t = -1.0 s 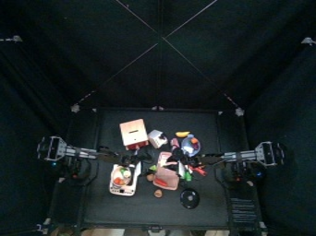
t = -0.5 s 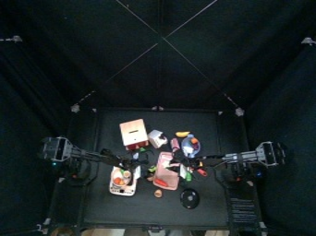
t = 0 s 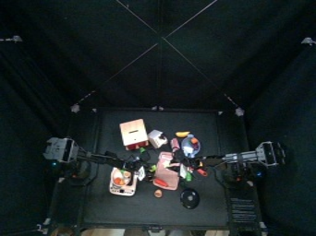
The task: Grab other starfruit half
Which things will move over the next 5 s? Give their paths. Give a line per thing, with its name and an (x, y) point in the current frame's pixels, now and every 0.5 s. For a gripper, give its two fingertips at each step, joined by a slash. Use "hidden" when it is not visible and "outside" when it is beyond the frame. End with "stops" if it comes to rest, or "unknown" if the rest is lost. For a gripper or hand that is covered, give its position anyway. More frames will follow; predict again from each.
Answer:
robot's left gripper: (153, 169)/(155, 178) (153, 168)/(157, 176) (151, 161)/(155, 170) (152, 160)/(155, 170) (151, 163)/(154, 173) (150, 162)/(154, 173) (151, 162)/(154, 171) (150, 161)/(153, 171) (151, 163)/(154, 173) (152, 163)/(156, 173) (149, 161)/(152, 172)

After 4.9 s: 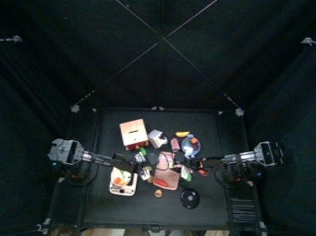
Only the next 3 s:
robot's left gripper: (151, 161)/(154, 172) (145, 163)/(147, 174) (150, 166)/(148, 177) (151, 164)/(149, 175) stops

